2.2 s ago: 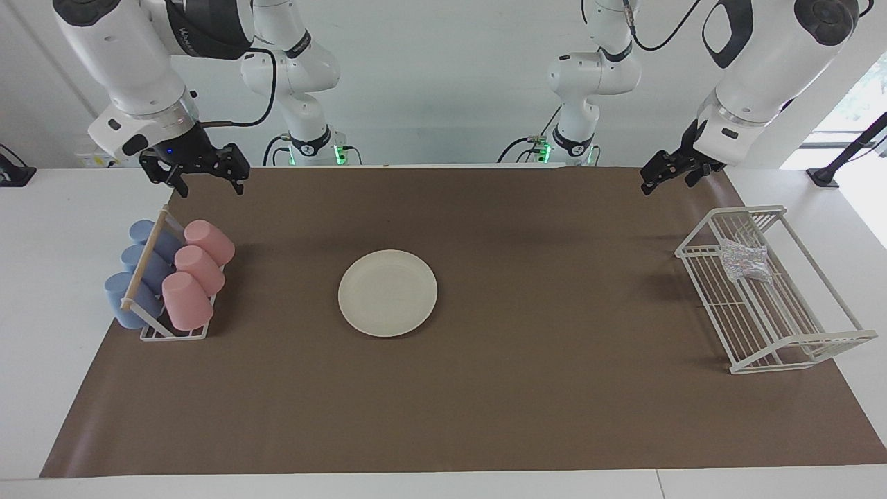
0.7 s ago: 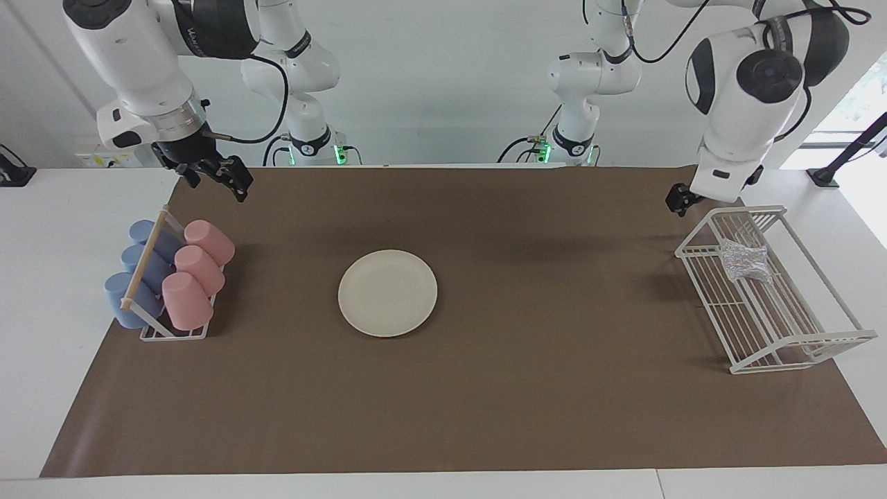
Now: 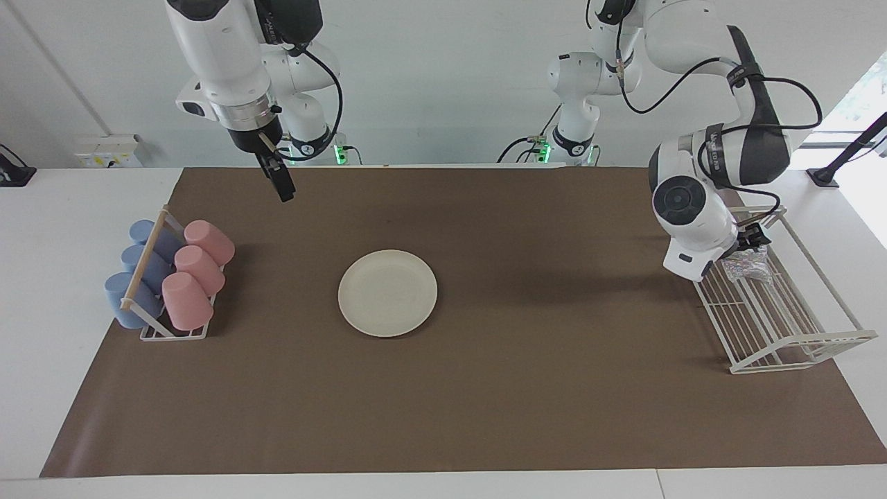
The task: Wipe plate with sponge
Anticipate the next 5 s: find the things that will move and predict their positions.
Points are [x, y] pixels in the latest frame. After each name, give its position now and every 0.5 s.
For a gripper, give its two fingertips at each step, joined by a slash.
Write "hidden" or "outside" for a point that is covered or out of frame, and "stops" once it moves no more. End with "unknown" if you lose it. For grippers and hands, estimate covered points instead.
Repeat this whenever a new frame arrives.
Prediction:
silver mesh sponge: [746, 261] [746, 261] [747, 261] [747, 255] [724, 229] [648, 205] [581, 192] [529, 185] [500, 180] stops
robot's left gripper: [709, 270]/[756, 257] [709, 274]/[754, 263] [728, 269]/[737, 267] [740, 261]/[743, 261] [711, 225]/[713, 224] [643, 205]/[645, 204] [588, 197]/[588, 196] [544, 187]/[544, 187] [514, 184]/[514, 184] stops
robot's right gripper: [279, 161]/[294, 196] [287, 158]/[300, 193] [314, 155]/[322, 190] [340, 148]/[345, 182] [374, 142]/[380, 180] [416, 140]/[422, 178] [430, 142]/[438, 178] [437, 162]/[445, 193] [460, 153]/[466, 183] [484, 161]/[489, 190] [489, 169]/[493, 197]

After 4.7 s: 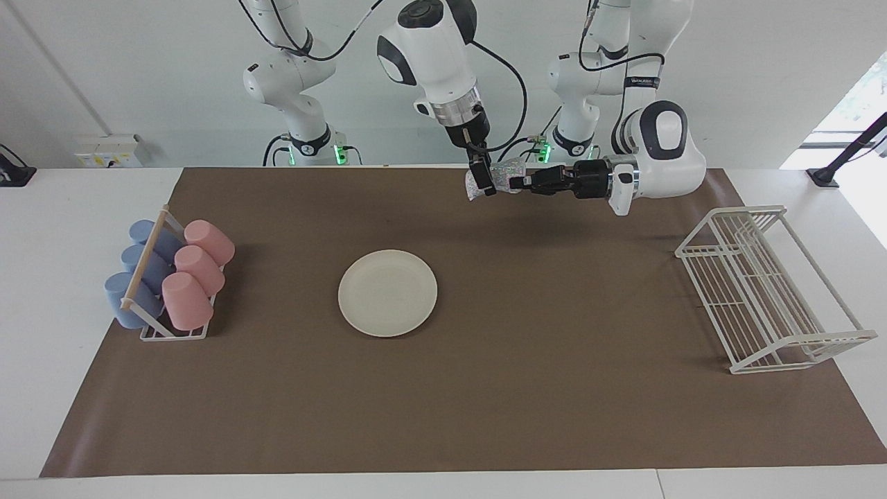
silver mesh sponge: [495, 179] [495, 180] [494, 182] [486, 192] [458, 229] [425, 262] [394, 283] [376, 291] [372, 292] [389, 286] [402, 280]
robot's left gripper: [513, 184]/[512, 185] [513, 183]/[513, 184] [514, 183]/[513, 183] [518, 176]/[514, 185] [521, 175]/[522, 188] [538, 181]/[555, 193] [584, 193]/[612, 201] [611, 202]/[646, 206] stops
robot's right gripper: [488, 166]/[492, 195] [491, 175]/[494, 195] [494, 185]/[494, 189] [484, 194]/[485, 197] [441, 250]/[442, 253] [406, 278]/[407, 281] [393, 287]/[395, 289] [372, 295]/[374, 297] [371, 296]/[372, 298] [400, 284]/[401, 287] [372, 296]/[374, 298]

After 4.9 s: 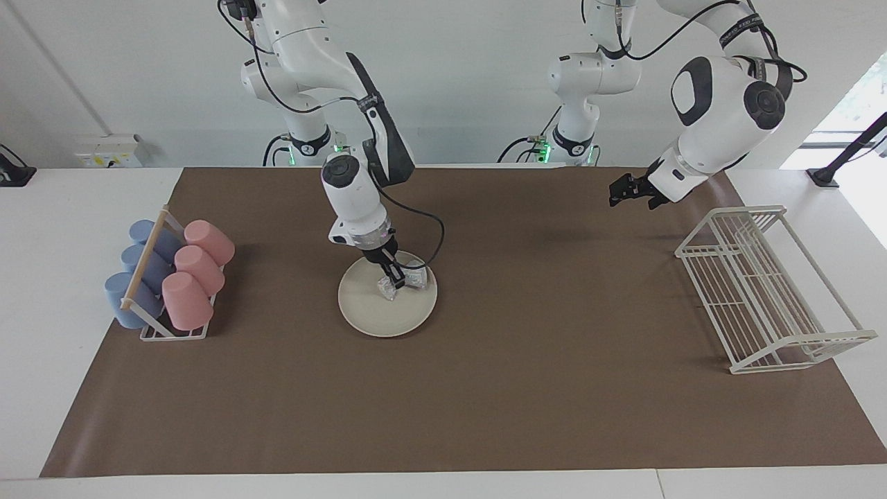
silver mesh sponge: [402, 280] [403, 280] [409, 277] [412, 276] [421, 235] [445, 198] [468, 186] stops
robot's left gripper: [613, 203]/[649, 206] [612, 203]/[648, 206] [611, 203]/[647, 206] [611, 203]/[647, 206] [602, 204]/[636, 205] [578, 191]/[595, 197] [552, 187]/[552, 194] [523, 178]/[520, 188] [504, 171]/[504, 188] [495, 178]/[496, 189] [490, 183]/[490, 184]
robot's right gripper: [387, 290]/[389, 292] [362, 299]/[364, 302] [407, 281]/[409, 283] [408, 280]/[409, 282] [416, 242]/[418, 245] [442, 199]/[444, 202] [463, 190]/[465, 193] stops

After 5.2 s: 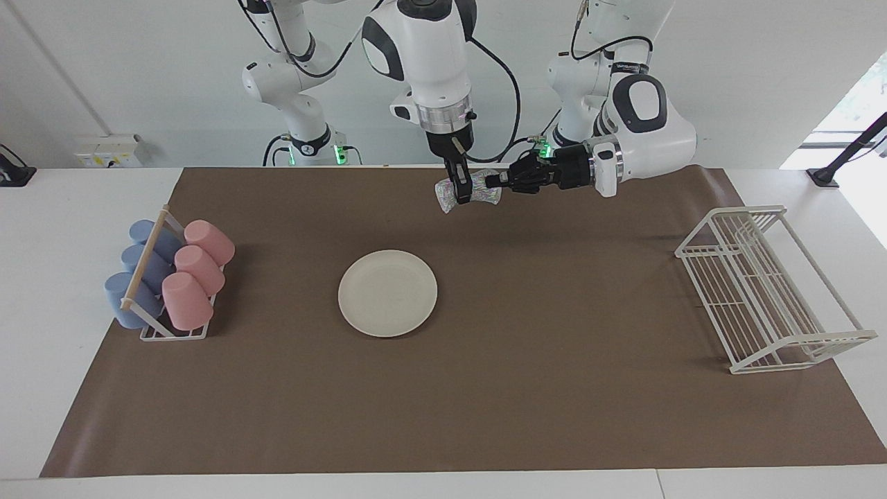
silver mesh sponge: [468, 190] [473, 190] [500, 208] [579, 218] [652, 220] [714, 219] [753, 233] [758, 251] [755, 256] stops
robot's left gripper: [490, 183]/[490, 184] [491, 186]/[491, 187] [516, 202]/[517, 202] [590, 214]/[591, 214] [662, 206]/[664, 205] [733, 208]/[735, 207] [771, 243]/[773, 242] [749, 250]/[751, 249] [729, 258]/[749, 245] [708, 263]/[747, 237] [687, 253]/[723, 226]
robot's right gripper: [461, 193]/[464, 203] [415, 192]/[438, 219] [298, 216]/[334, 234] [233, 225]/[278, 231] [204, 198]/[255, 199] [206, 193]/[257, 192] [207, 182]/[256, 182] [183, 188]/[232, 187] stops

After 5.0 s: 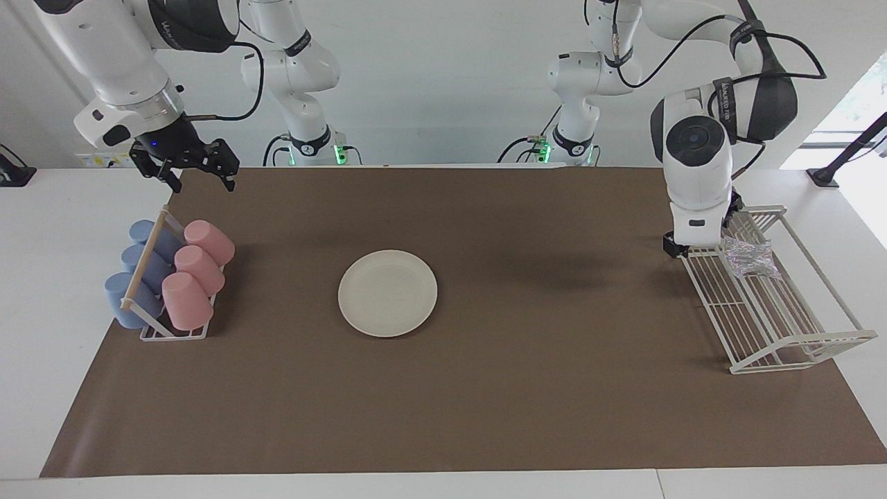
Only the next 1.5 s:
robot's left gripper: [686, 252]/[722, 225] [661, 196]/[702, 181] [661, 169]/[701, 162] [651, 187]/[691, 180]

